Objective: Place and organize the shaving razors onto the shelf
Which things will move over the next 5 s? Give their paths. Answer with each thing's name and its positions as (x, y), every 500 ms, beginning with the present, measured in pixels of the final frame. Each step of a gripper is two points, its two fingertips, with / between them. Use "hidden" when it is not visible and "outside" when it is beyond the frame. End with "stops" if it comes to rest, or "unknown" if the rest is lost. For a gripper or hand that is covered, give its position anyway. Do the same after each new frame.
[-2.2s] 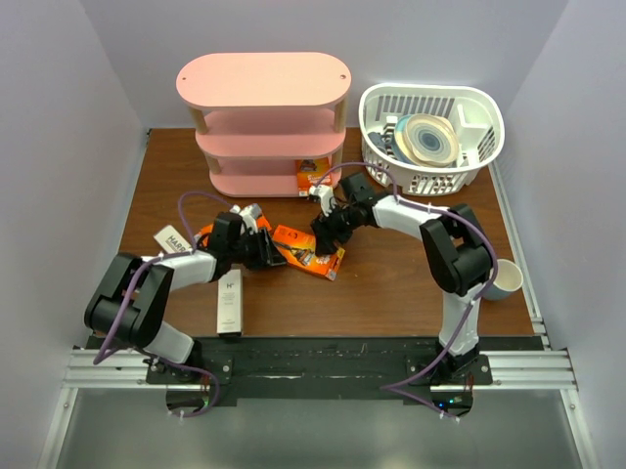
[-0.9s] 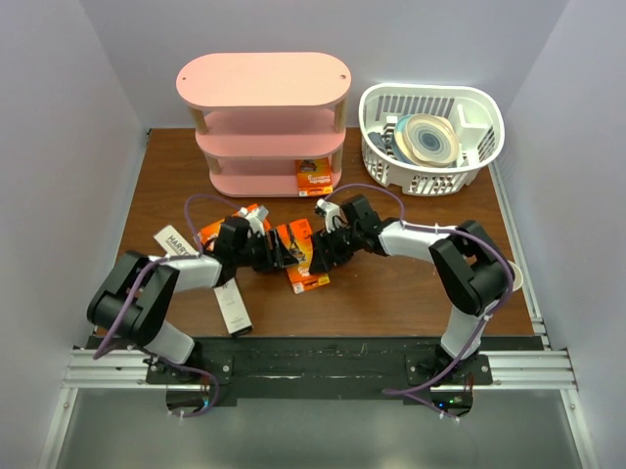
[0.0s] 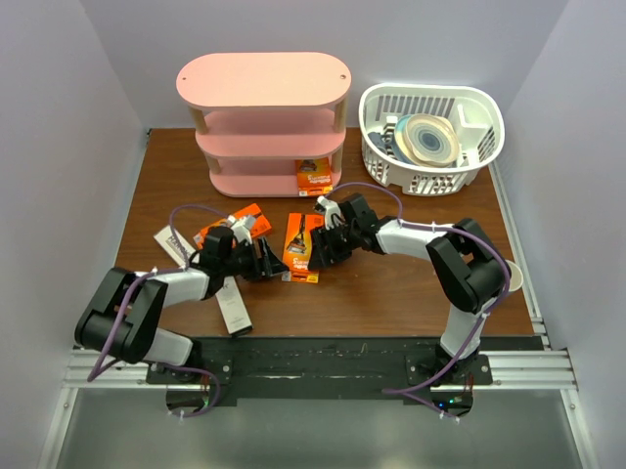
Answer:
orange razor pack: (303, 248) (301, 247) (287, 231) (286, 231) (286, 231) (280, 220) (274, 202) (268, 183) stops
robot's left gripper: (274, 272)/(287, 269) (286, 274)/(287, 274) (270, 256)/(270, 256) (266, 249)/(266, 249) (270, 252)/(270, 252) (265, 249)/(265, 249) (258, 231)/(258, 231) (257, 207)/(257, 207) (250, 202)/(258, 203) (232, 198)/(232, 198) (239, 180)/(239, 180)
robot's right gripper: (309, 268)/(322, 262) (307, 264)/(320, 259) (310, 265)/(324, 259) (300, 251)/(320, 251) (292, 237)/(302, 247) (294, 240)/(299, 243) (286, 221)/(290, 222) (283, 218)/(295, 221) (292, 217)/(306, 216) (320, 190)/(336, 186) (340, 185)/(340, 185)

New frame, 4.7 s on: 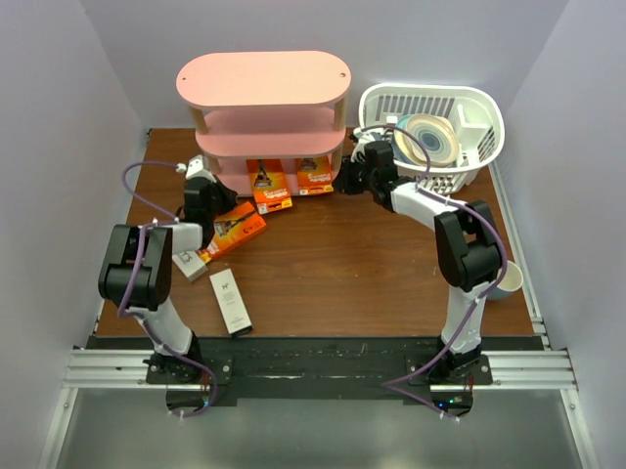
orange razor pack: (268, 180) (267, 178) (268, 176) (268, 175) (268, 175) (268, 175) (268, 175) (268, 175) (269, 174) (275, 168) (280, 164)
orange razor pack: (228, 232) (228, 232) (228, 232) (228, 232) (228, 232) (253, 239) (294, 251) (301, 252) stops
robot's left gripper: (234, 192)/(234, 192) (242, 174)/(242, 174) (250, 163)/(252, 162) (248, 197)/(258, 192) (234, 204)/(244, 198) (213, 219)/(224, 214) (266, 248)/(276, 247) (242, 214)/(256, 209) (254, 203)/(260, 198) (263, 188)/(263, 188) (265, 184)/(265, 184)
robot's right gripper: (332, 184)/(335, 184) (341, 187)/(342, 187) (340, 189)/(340, 189) (335, 196)/(346, 194) (319, 206)/(332, 201) (319, 215)/(337, 206) (327, 220)/(345, 210) (325, 219)/(344, 210) (326, 220)/(345, 210) stops

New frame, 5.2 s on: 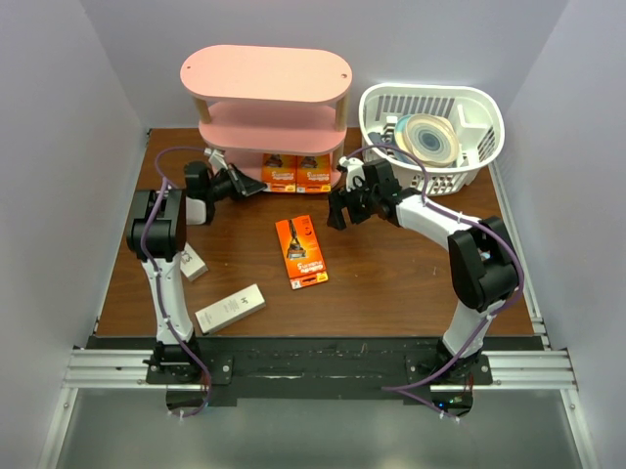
orange razor pack: (301, 252) (301, 252) (301, 252) (287, 253) (274, 254) (277, 254) (269, 249) (261, 243) (251, 235) (244, 229) (245, 229)
robot's left gripper: (266, 185)/(266, 185) (259, 198)/(264, 195) (242, 242)/(252, 236) (233, 267)/(245, 262) (250, 263)/(259, 258) (261, 223)/(262, 222) (229, 218)/(238, 212) (243, 255)/(251, 250) (231, 241)/(236, 237) (219, 251)/(230, 244) (224, 256)/(234, 250)
robot's right gripper: (329, 223)/(349, 213) (328, 223)/(349, 213) (315, 240)/(334, 230) (291, 241)/(305, 239) (284, 238)/(292, 238) (289, 244)/(295, 244) (270, 232)/(278, 232) (282, 248)/(296, 247) (259, 252)/(269, 250) (257, 253)/(270, 249) (263, 255)/(276, 252)

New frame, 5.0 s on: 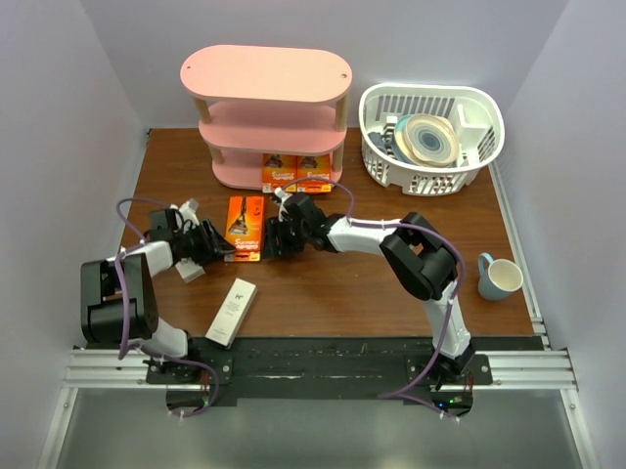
orange razor pack: (245, 229) (247, 228) (247, 228) (243, 227) (238, 223) (234, 216) (241, 221) (234, 207) (227, 186) (235, 186) (236, 184)
robot's left gripper: (224, 256)/(234, 250) (227, 262)/(236, 256) (241, 262)/(245, 258) (238, 262)/(238, 262) (224, 252)/(224, 252) (226, 242)/(226, 242) (228, 239)/(228, 239) (218, 230)/(218, 230) (214, 206)/(214, 206) (223, 205)/(223, 205) (223, 208)/(223, 208)
robot's right gripper: (263, 255)/(276, 252) (256, 251)/(269, 249) (257, 251)/(269, 249) (273, 251)/(286, 248) (298, 234)/(311, 230) (305, 235)/(318, 231) (311, 241)/(325, 235) stops

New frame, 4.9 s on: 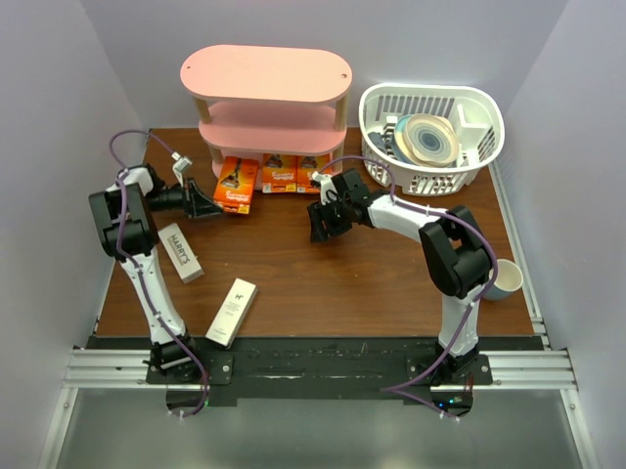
orange razor pack: (236, 185) (235, 179) (240, 167) stops
robot's left gripper: (223, 208)/(223, 208) (222, 207)/(222, 207) (233, 191)/(233, 191) (235, 189)/(235, 189) (236, 191)/(236, 191) (237, 191)/(237, 191) (232, 200)/(235, 198) (201, 204)/(209, 203) (182, 221)/(200, 226) (151, 199)/(181, 197) (141, 201)/(172, 197)
robot's right gripper: (312, 240)/(326, 233) (312, 242)/(326, 235) (313, 243)/(326, 236) (313, 243)/(326, 236) (311, 241)/(325, 235) (311, 241)/(325, 235) (311, 241)/(325, 234) (297, 240)/(309, 223) (273, 264)/(261, 234) (252, 307)/(228, 281) (253, 317)/(230, 295)

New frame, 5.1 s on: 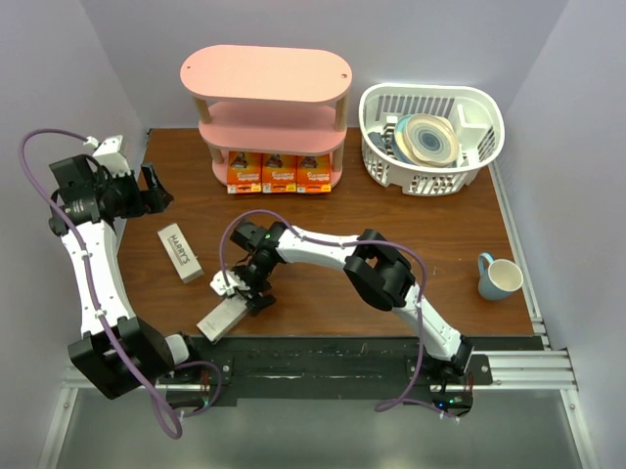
white razor box with H logo: (229, 313) (268, 271) (299, 205) (300, 153) (306, 131) (307, 126) stops
robot's left gripper: (140, 201)/(171, 197) (155, 200)/(181, 194) (194, 219)/(218, 217) (192, 215)/(216, 212) (192, 215)/(216, 212) (193, 214)/(216, 212) (191, 220)/(215, 216) (192, 218)/(215, 215) (213, 200)/(231, 205) (188, 212)/(208, 217) (168, 263)/(198, 259)
robot's right gripper: (253, 316)/(234, 297) (272, 278)/(277, 263) (303, 240)/(318, 230) (292, 167)/(311, 165) (299, 140)/(318, 141) (299, 135)/(318, 136) (292, 130)/(320, 131) (295, 137)/(327, 137) (317, 159)/(349, 153) (317, 192)/(333, 181) (310, 212)/(328, 199)

